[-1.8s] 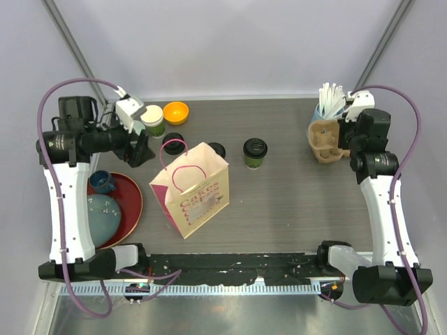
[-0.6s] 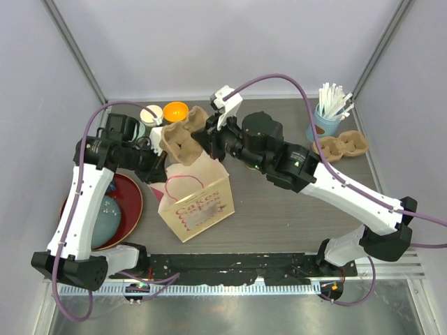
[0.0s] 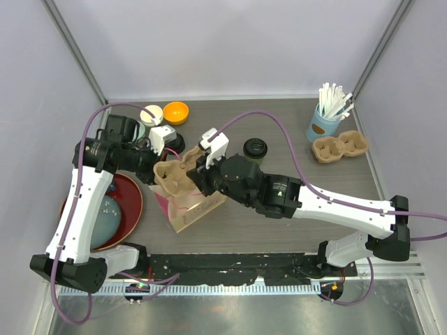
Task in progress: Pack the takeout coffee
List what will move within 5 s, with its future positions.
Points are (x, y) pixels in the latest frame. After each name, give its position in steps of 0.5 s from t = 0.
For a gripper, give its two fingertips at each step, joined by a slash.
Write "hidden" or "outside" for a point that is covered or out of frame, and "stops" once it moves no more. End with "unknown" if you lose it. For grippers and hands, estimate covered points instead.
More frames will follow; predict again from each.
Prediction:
paper bag with pink handles: (189, 193) (190, 188) (187, 189) (186, 188) (193, 185) (195, 196) (192, 196) (187, 194) (184, 193) (186, 200) (187, 201)
brown cardboard cup carrier: (180, 172) (192, 190) (189, 192) (186, 193) (191, 191) (199, 203) (198, 204) (196, 203) (194, 200) (189, 207) hidden
robot's right gripper: (188, 173)/(189, 172) (205, 186)/(206, 186) (190, 188)/(191, 188) (184, 192)/(184, 192) (182, 186)/(183, 186) (199, 205)/(199, 205) (205, 211)/(205, 210) (202, 210)/(203, 209) (198, 212)/(203, 207) (182, 211)/(194, 193) (168, 193)/(183, 173)

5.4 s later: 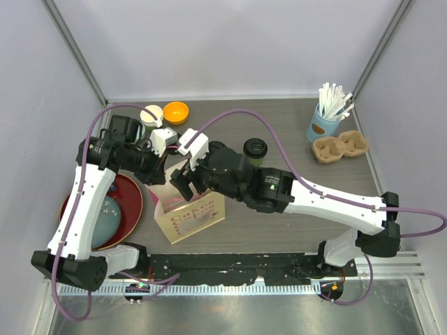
paper bag with pink handles: (187, 202) (188, 197) (175, 182) (168, 193) (168, 197) (166, 197) (167, 202) (171, 206) (163, 198) (165, 200) (161, 193)
brown cardboard cup carrier: hidden (190, 201) (183, 190) (174, 190) (169, 192) hidden hidden hidden hidden hidden hidden
robot's left gripper: (165, 181)/(165, 181) (167, 182)/(167, 182) (162, 169)/(162, 170) (144, 177)/(144, 177) (151, 195)/(151, 195) (156, 204)/(156, 204) (155, 206)/(155, 206) (155, 205)/(155, 205) (155, 203)/(155, 203) (156, 204)/(156, 204) (163, 203)/(163, 203)
robot's right gripper: (171, 181)/(188, 160) (175, 176)/(193, 156) (184, 194)/(194, 176) (181, 218)/(184, 208) (185, 225)/(188, 217) (179, 226)/(185, 211) (161, 221)/(166, 208) (158, 220)/(160, 204) (150, 210)/(149, 197) (159, 206)/(159, 206) (152, 193)/(152, 193)

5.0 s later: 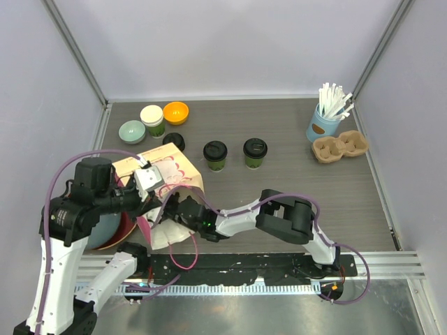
paper bag with pink handles: (161, 192) (166, 198) (171, 203) (177, 209) (187, 209) (188, 205) (188, 200) stops
brown cardboard cup carrier: hidden hidden hidden (175, 209) (186, 212) (188, 209) (187, 207) hidden hidden hidden hidden
robot's left gripper: (163, 203)/(163, 203) (160, 197)/(160, 197) (155, 203)/(155, 203) (155, 193)/(155, 193) (169, 194)/(169, 194) (173, 195)/(173, 195) (167, 194)/(167, 194) (163, 194)/(163, 194) stops
robot's right gripper: (151, 192)/(151, 192) (152, 194)/(155, 183) (171, 215)/(173, 201) (180, 215)/(184, 198) (186, 206)/(196, 178) (192, 195)/(205, 170) (212, 161)/(230, 145) (242, 143)/(263, 134) (240, 145)/(260, 135) (249, 140)/(270, 132) (270, 139)/(288, 136)

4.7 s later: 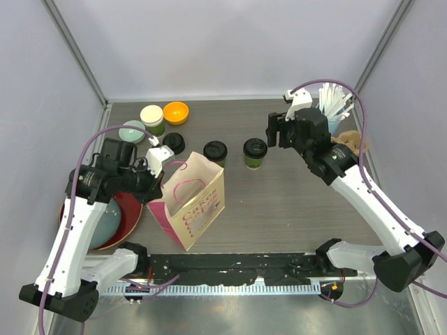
green coffee cup with black lid: (255, 153) (255, 153) (255, 153) (257, 152) (252, 144) (231, 140) (211, 162) (202, 180) (200, 187) (199, 191) (198, 194)
robot's left gripper: (162, 195)/(162, 195) (161, 194)/(161, 194) (161, 194)/(161, 194) (161, 194)/(161, 194) (162, 193)/(162, 193) (163, 191)/(163, 191) (164, 190)/(164, 190) (166, 190)/(166, 190) (163, 186)/(163, 186) (167, 187)/(167, 187) (167, 188)/(167, 188)
robot's right gripper: (268, 131)/(288, 127) (264, 143)/(276, 140) (262, 144)/(271, 142) (264, 145)/(265, 145) (266, 133)/(266, 133) (242, 127)/(242, 127) (218, 152)/(218, 151) (205, 168)/(205, 167) (207, 181)/(207, 181) (204, 182)/(204, 182) (201, 185)/(206, 177)

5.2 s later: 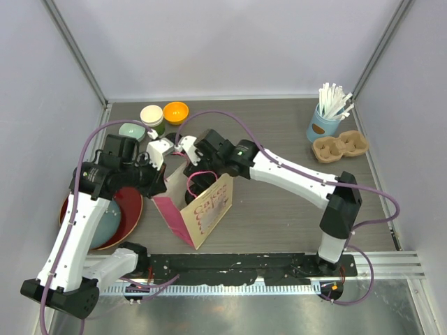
paper bag with pink handles: (195, 200) (194, 201) (192, 201) (185, 203) (176, 205) (173, 205) (173, 204) (173, 204) (174, 204) (176, 205) (184, 207)
green coffee cup with black lid: (198, 195) (193, 199) (189, 202) (181, 203) (170, 205) (167, 205) (166, 205) (166, 205) (167, 205) (170, 206) (178, 208)
green coffee cup with black lid: hidden hidden hidden (215, 156) (215, 156) (215, 156) (215, 156) (215, 156) (216, 154) (220, 149) (225, 136)
robot's left gripper: (166, 189)/(166, 189) (165, 191)/(165, 191) (164, 191)/(164, 191) (155, 193)/(155, 193) (146, 191)/(146, 191) (141, 192)/(141, 192) (142, 192)/(142, 192) (143, 192)/(143, 192) (144, 193)/(144, 193) (145, 193)/(145, 193) (156, 193)/(156, 193)
robot's right gripper: (200, 186)/(208, 173) (183, 174)/(191, 156) (182, 162)/(191, 143) (219, 114)/(236, 107) (216, 139)/(229, 133) (199, 141)/(211, 134) (201, 144)/(210, 139) (203, 147)/(208, 144) (203, 148)/(207, 146) (211, 147)/(211, 147) (222, 127)/(222, 127)

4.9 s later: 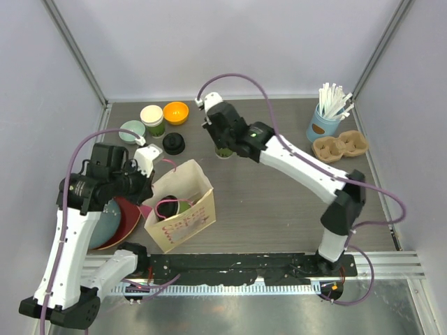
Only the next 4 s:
paper bag with pink handles: (180, 206) (187, 207) (189, 207) (189, 207) (189, 208) (190, 210) (190, 210) (190, 209) (186, 201)
green coffee cup with black lid: (173, 207) (183, 207) (186, 206) (186, 206) (186, 208) (187, 212) (188, 217) (189, 219) hidden
green coffee cup with black lid: (223, 142) (219, 145) (208, 162) (192, 181) (179, 192) (174, 204) (174, 212) (173, 213) (175, 209)
robot's left gripper: (152, 194)/(152, 194) (163, 191)/(163, 191) (156, 184)/(162, 190) (145, 182)/(154, 188) (155, 192)/(155, 192) (157, 194)/(157, 194) stops
robot's right gripper: (218, 135)/(218, 135) (225, 129)/(225, 129) (210, 160)/(210, 160) (192, 182)/(192, 181) (177, 193)/(177, 193) (175, 210)/(175, 209) (177, 217)/(177, 217) (172, 222)/(172, 222) (170, 228)/(170, 228)

